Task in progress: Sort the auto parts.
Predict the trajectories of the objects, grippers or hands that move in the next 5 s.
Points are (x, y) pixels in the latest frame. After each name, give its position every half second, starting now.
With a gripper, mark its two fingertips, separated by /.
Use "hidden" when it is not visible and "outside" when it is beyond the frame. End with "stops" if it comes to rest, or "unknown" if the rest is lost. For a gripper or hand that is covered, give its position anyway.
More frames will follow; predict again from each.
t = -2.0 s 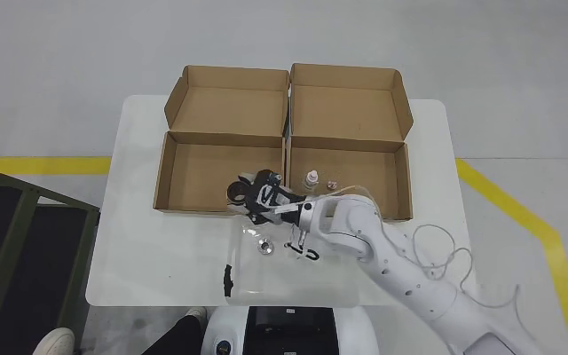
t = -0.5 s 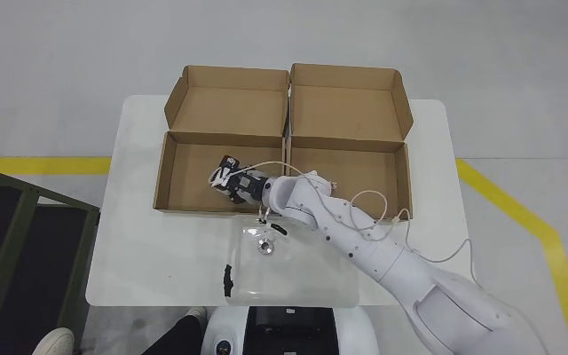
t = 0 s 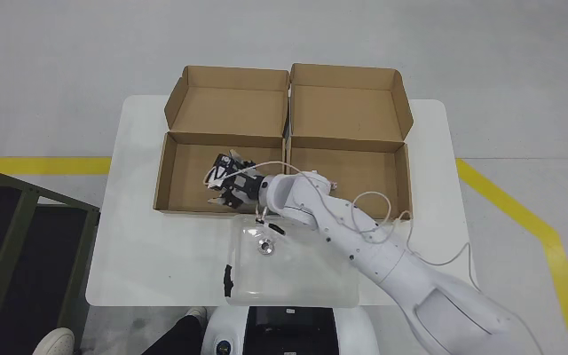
silver metal bushing: (265, 246) (265, 246) hidden hidden hidden hidden hidden hidden hidden (237, 185) (252, 173)
robot's right gripper: (209, 204)/(233, 154) (194, 232)/(213, 167) (222, 278)/(235, 207) (249, 303)/(256, 236) (261, 290)/(272, 230) (259, 277)/(271, 226) (259, 261)/(265, 235) (254, 255)/(258, 238) (234, 245)/(240, 225) (222, 211)/(232, 189) (236, 176)/(250, 152)

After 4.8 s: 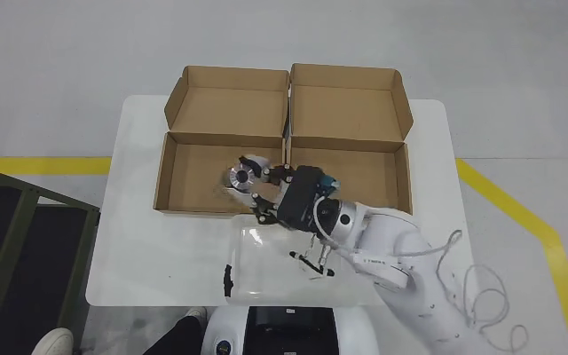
silver metal bushing: (241, 177) (269, 166) (264, 171) (258, 186) (256, 189) (255, 190) hidden hidden hidden hidden (259, 185)
robot's right gripper: (227, 186)/(239, 163) (252, 173)/(268, 148) (249, 180)/(263, 155) (244, 194)/(254, 174) (242, 202)/(250, 185) (245, 196)/(253, 181) (248, 188)/(256, 174) (251, 185)/(259, 173) (241, 190)/(258, 161) (236, 193)/(261, 150) (284, 214)/(325, 159)

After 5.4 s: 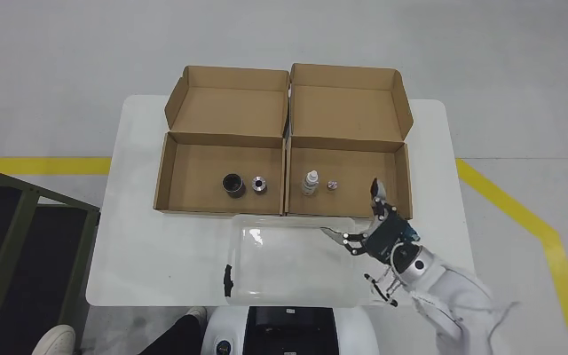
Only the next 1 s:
robot's right gripper: (320, 232)/(368, 181) (378, 244)/(440, 205) (398, 247)/(462, 211)

